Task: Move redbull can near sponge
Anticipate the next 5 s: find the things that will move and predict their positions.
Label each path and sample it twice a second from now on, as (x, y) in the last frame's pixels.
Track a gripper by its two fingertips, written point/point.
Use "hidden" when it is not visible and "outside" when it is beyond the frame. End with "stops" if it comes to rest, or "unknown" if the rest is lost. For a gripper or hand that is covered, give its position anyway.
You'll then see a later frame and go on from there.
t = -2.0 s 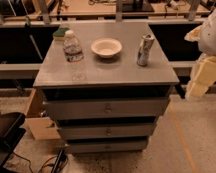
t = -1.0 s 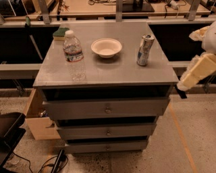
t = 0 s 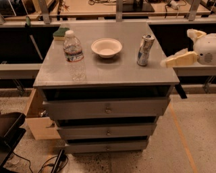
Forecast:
silver and blue Red Bull can: (145, 50) (145, 50) (145, 50) (146, 49) (146, 48) (146, 48) (145, 47) (142, 42) (135, 27) (126, 15) (114, 6)
robot gripper: (162, 64)/(188, 32) (157, 62)/(182, 33) (152, 60)/(177, 33) (147, 55)/(166, 36) (143, 50)/(156, 38) (140, 47)/(149, 40) (139, 46)/(148, 40) (136, 41)/(146, 34) (129, 26)/(139, 20) (121, 12)/(130, 7) (108, 2)/(117, 0)

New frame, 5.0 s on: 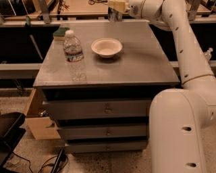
silver and blue Red Bull can: (114, 6) (105, 7) (99, 10) (92, 14) (85, 19) (83, 20) (81, 22) (79, 24) (78, 26) (77, 26) (77, 27)
robot gripper: (108, 2)/(117, 0) (100, 5)/(108, 1) (93, 8)/(101, 4) (86, 12)/(94, 8) (79, 17)/(87, 13) (76, 19)/(85, 15) (74, 20)/(82, 17) (73, 21)/(81, 18) (72, 23)/(80, 20) (71, 23)/(79, 20) (69, 24)/(79, 19)

